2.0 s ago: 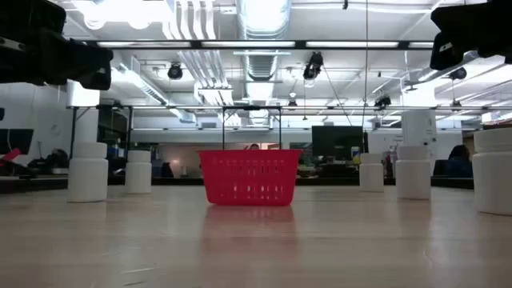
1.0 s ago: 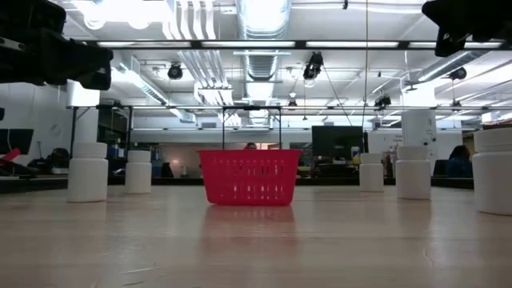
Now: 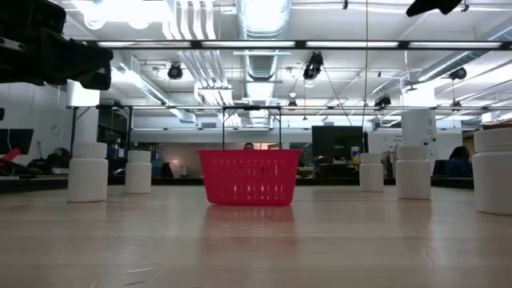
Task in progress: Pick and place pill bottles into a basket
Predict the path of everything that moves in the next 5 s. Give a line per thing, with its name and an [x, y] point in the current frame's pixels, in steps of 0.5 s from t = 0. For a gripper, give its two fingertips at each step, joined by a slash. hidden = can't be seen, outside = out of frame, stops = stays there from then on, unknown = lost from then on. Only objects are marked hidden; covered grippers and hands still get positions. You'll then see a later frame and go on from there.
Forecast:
robot's right gripper: [407, 16]/[407, 16] [407, 10]/[407, 10] [390, 39]/[390, 39] [379, 71]/[379, 71] [378, 74]/[377, 76] [384, 70]/[378, 80] [394, 84]/[378, 92] [386, 111]/[372, 116] [377, 133]/[362, 135] [368, 155]/[354, 156] [373, 166]/[358, 165]

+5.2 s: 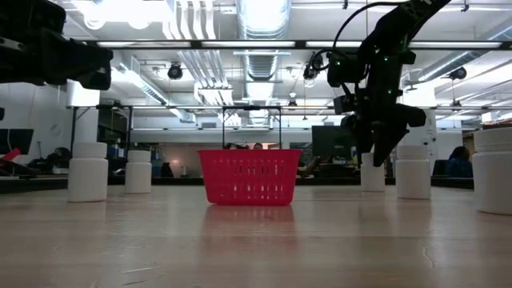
white pill bottle: [373, 173] [373, 173] [366, 162] [355, 141] [334, 103] [313, 96] [287, 110] [279, 118] [271, 126] [273, 136] [275, 147]
robot's right gripper: [376, 167]/[362, 165] [379, 167]/[365, 166] [374, 165]/[366, 165] [358, 132]/[351, 134] [340, 90]/[332, 96] [317, 87]/[308, 93] [294, 99]/[285, 104] [285, 112]/[275, 115] [278, 116]/[269, 119] [280, 143]/[271, 144] [284, 144]/[274, 145]

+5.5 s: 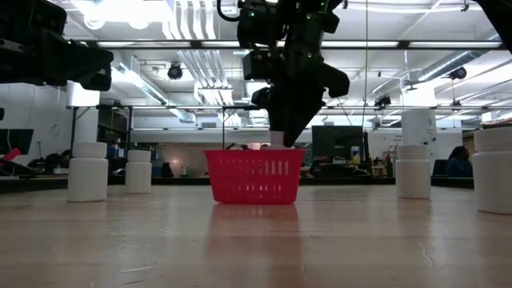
white pill bottle: [277, 158] [277, 162] [277, 167] [277, 170] stops
robot's right gripper: [287, 145]/[277, 146] [292, 145]/[279, 146] [282, 130]/[270, 131] [260, 126]/[246, 128] [265, 132]/[251, 133] [272, 138]/[258, 138] [261, 141]/[248, 139] [255, 166]/[243, 161] [273, 166]/[261, 160] [261, 153]/[250, 148] [285, 146]/[272, 144]

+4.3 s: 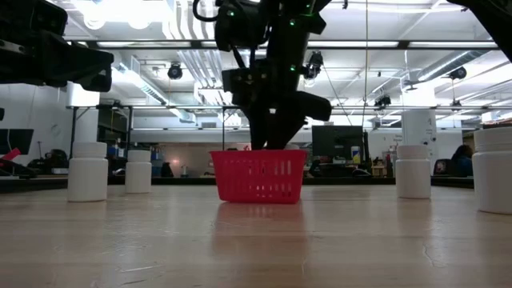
white pill bottle: [413, 172] [413, 172] [413, 172] [413, 172] [413, 172] [413, 172] [413, 172] [404, 163] [376, 140] [339, 106] [291, 87]
robot's right gripper: [269, 162]/[257, 156] [266, 152]/[254, 147] [286, 114]/[274, 116] [337, 83]/[321, 93] [393, 103]/[375, 112] [417, 139]/[397, 144] [421, 148]/[401, 152] [425, 156]/[406, 159] [407, 147]/[392, 150] [345, 87]/[334, 92] [290, 69]/[287, 77]

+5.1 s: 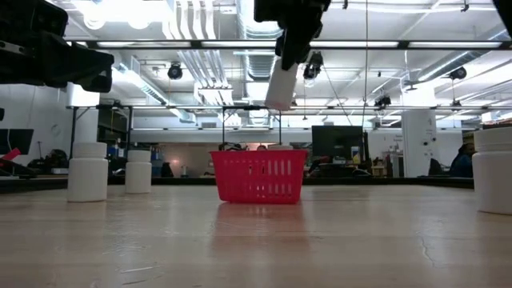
white pill bottle: [282, 85] [264, 95] [260, 104] [257, 113] [255, 125] [254, 140] [254, 153] [258, 160] [258, 160] [258, 166] [258, 170]
robot's right gripper: [286, 70]/[284, 78] [267, 79]/[267, 87] [263, 84]/[263, 90] [256, 94]/[256, 100] [256, 111]/[256, 116] [254, 117]/[254, 122] [255, 138]/[255, 141] [259, 145]/[259, 147] [259, 145]/[258, 147] [265, 147]/[264, 147] [266, 135]/[265, 136]

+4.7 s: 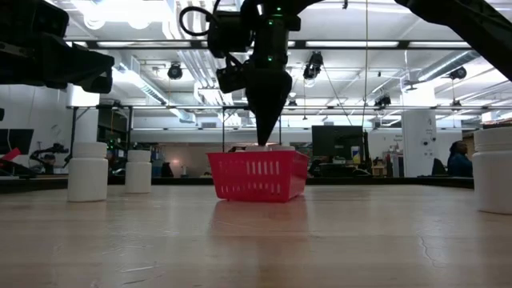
robot's right gripper: [264, 144]/[263, 145] [270, 125]/[269, 128] [279, 76]/[273, 88] [337, 49]/[325, 67] [429, 47]/[406, 66] [501, 54]/[457, 76] outside/[473, 117] outside/[474, 128] outside/[480, 144] outside/[478, 152] outside/[483, 153]

